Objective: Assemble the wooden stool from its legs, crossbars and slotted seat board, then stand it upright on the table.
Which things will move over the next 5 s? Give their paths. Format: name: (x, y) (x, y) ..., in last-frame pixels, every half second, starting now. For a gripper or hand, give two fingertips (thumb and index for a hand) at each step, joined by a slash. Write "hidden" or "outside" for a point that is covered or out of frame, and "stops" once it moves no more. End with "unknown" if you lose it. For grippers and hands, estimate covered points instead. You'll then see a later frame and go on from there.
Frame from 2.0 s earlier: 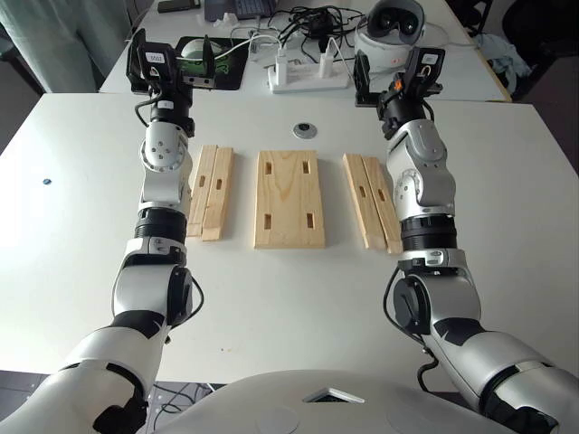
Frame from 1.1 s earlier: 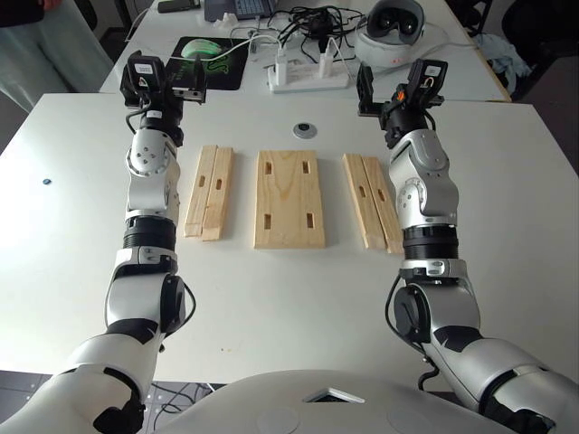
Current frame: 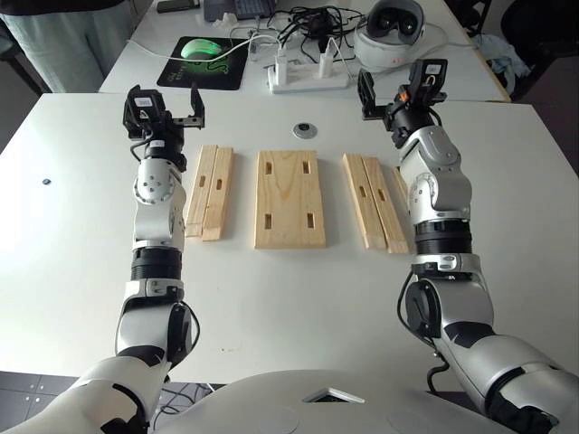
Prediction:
short wooden crossbar with black ends: (408, 191) (408, 191) (408, 191) (408, 191) (408, 191) (401, 192) (424, 156) (365, 127) (314, 126) (306, 137) (299, 145)
left gripper: (138, 85)/(194, 83) (115, 104)/(172, 98) (110, 92)/(169, 89) (108, 93)/(167, 89) (105, 93)/(164, 88) (98, 92)/(157, 86) (115, 91)/(166, 80) (204, 82)/(234, 75) (262, 84)/(280, 82) (270, 97)/(287, 96) (276, 108)/(292, 109)
right gripper: (364, 69)/(418, 60) (407, 128)/(460, 115) (401, 169)/(450, 157) (396, 186)/(439, 174) (392, 194)/(427, 183) (394, 197)/(414, 190) (417, 166)/(437, 161) (360, 141)/(379, 132) (310, 141)/(326, 128) (302, 150)/(317, 136) (295, 157)/(309, 143)
human hand: outside outside (27, 22)/(31, 37) (141, 7)/(147, 16) (47, 20)/(49, 33) (43, 28)/(44, 45) outside outside outside outside outside

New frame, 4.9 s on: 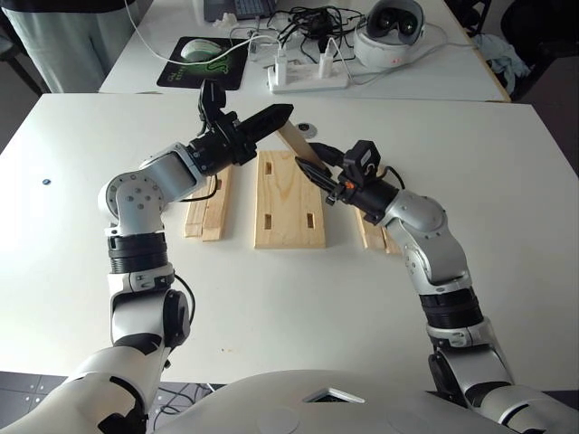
short wooden crossbar with black ends: (299, 145) (299, 146) (289, 146) (243, 134) (196, 136) (180, 150) (180, 155) (183, 156) (185, 152) (184, 154) (183, 158)
left gripper: (276, 108)/(293, 107) (276, 108)/(289, 116) (263, 107)/(275, 119) (220, 97)/(232, 110) (181, 106)/(191, 118) (170, 124)/(177, 134) (170, 130)/(177, 139) (172, 132)/(180, 140) (174, 126)/(182, 135) (172, 129)/(181, 138) (171, 134)/(180, 143)
right gripper: (295, 157)/(309, 143) (295, 158)/(309, 143) (294, 159)/(309, 140) (320, 145)/(341, 125) (342, 144)/(366, 130) (341, 154)/(365, 142) (335, 158)/(359, 145) (329, 161)/(352, 148) (326, 163)/(350, 150) stops
human hand: outside outside (15, 23)/(9, 27) outside (65, 7)/(75, 12) (56, 16)/(57, 27) outside outside outside outside outside

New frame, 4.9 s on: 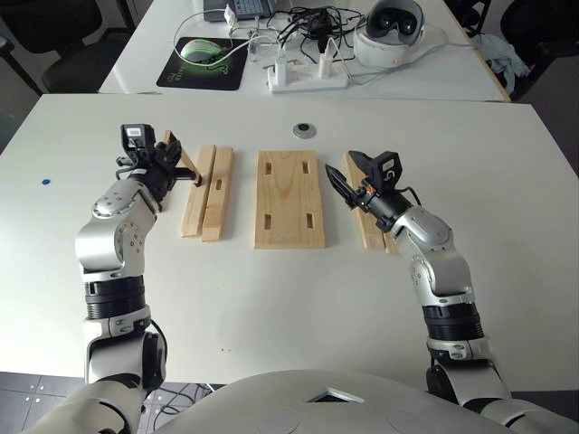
short wooden crossbar with black ends: (183, 157) (184, 158) (185, 159) (188, 159) (194, 153) (199, 147) stops
long slotted wooden leg: (198, 191) (198, 189) (198, 188) (199, 185) (204, 181) (207, 176) stops
left gripper: (171, 134)/(179, 142) (173, 136)/(181, 145) (176, 139)/(183, 148) (179, 140)/(186, 149) (186, 133)/(193, 143) (193, 127)/(199, 137) (194, 122)/(201, 133) (195, 119)/(203, 130) (185, 157)/(203, 164) (182, 170)/(206, 177) (179, 183)/(207, 191)
right gripper: (326, 164)/(348, 151) (326, 163)/(349, 150) (326, 162)/(350, 149) (326, 163)/(350, 150) (324, 168)/(348, 156) (322, 170)/(346, 159) (317, 174)/(340, 162) (311, 177)/(334, 166) (309, 184)/(332, 173) stops

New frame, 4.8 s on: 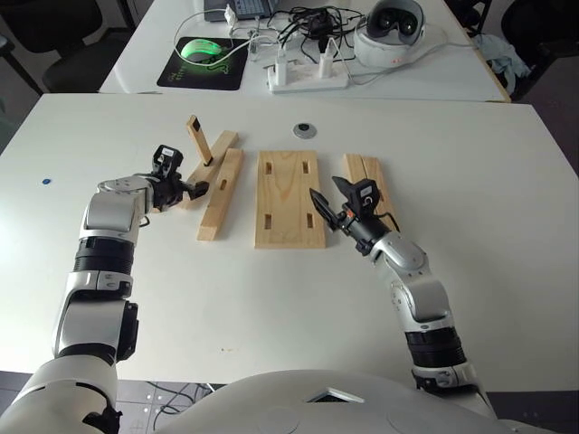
short wooden crossbar with black ends: (200, 140) (199, 151) (197, 161) (197, 178) (199, 189) (197, 187) (195, 186) stops
long slotted wooden leg: (205, 170) (206, 179) (206, 189) (207, 203) (207, 214) (204, 214) stops
long slotted wooden leg: (221, 194) (223, 195) (226, 196) (234, 201) (244, 206) stops
left gripper: (179, 177)/(208, 185) (180, 193)/(206, 200) (181, 208)/(205, 215) (180, 227)/(204, 235) (174, 234)/(204, 242) (128, 153)/(172, 163) (121, 101)/(162, 107) (157, 99)/(182, 100) (177, 91)/(192, 88) (177, 83)/(193, 82) (184, 95)/(199, 93)
right gripper: (309, 188)/(332, 176) (311, 188)/(334, 176) (313, 187)/(336, 176) (315, 189)/(338, 177) (317, 193)/(340, 181) (322, 194)/(344, 183) (321, 193)/(341, 181) (313, 191)/(333, 178) (307, 190)/(327, 177) (304, 192)/(324, 178) (299, 195)/(319, 180)
human hand: outside outside outside outside (20, 76)/(16, 89) (46, 66)/(42, 78) (76, 53)/(72, 65) (94, 41)/(91, 54) (106, 34)/(103, 47) outside outside

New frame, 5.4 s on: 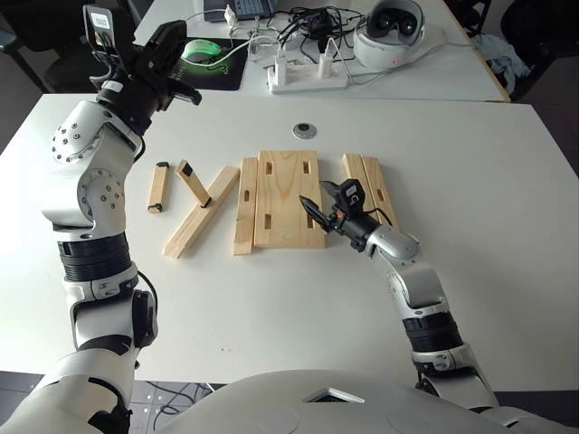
left gripper: (168, 24)/(185, 21) (190, 84)/(206, 83) (202, 109)/(217, 109) (207, 110)/(222, 110) (150, 60)/(166, 63) (103, 67)/(122, 77) (136, 187)/(155, 204) (167, 203)/(188, 220) (185, 212)/(208, 228) stops

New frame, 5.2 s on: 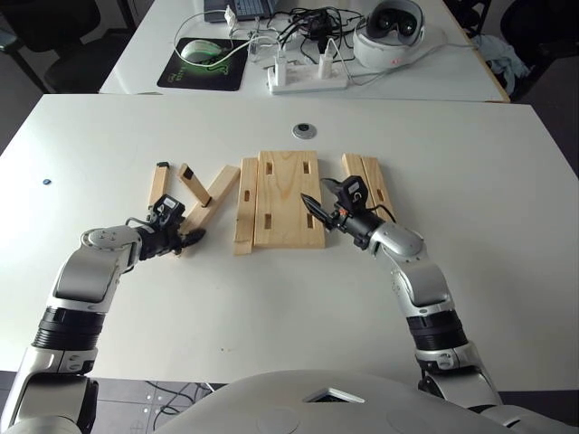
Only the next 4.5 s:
short wooden crossbar with black ends: (194, 184) (162, 154) (190, 72) (211, 69) (225, 89) (238, 108) (242, 121) (244, 128) (252, 131) (271, 126)
long slotted wooden leg: (204, 211) (186, 177) (257, 94) (287, 90) (302, 109) (313, 129) (314, 145) (315, 154) (321, 155) (337, 149)
left gripper: (185, 218)/(206, 231) (165, 192)/(185, 201) (220, 130)/(240, 147) (246, 131)/(264, 150) (260, 150)/(275, 170) (271, 168)/(284, 188) (271, 179)/(284, 200) (273, 185)/(284, 206) (261, 192)/(270, 215) (228, 203)/(234, 227)
right gripper: (300, 193)/(320, 179) (308, 182)/(329, 169) (321, 128)/(332, 120) (327, 115)/(331, 114) (330, 115)/(330, 120) (336, 113)/(331, 125) (342, 107)/(334, 119) (333, 115)/(325, 115) (337, 117)/(331, 117) (352, 115)/(347, 114)

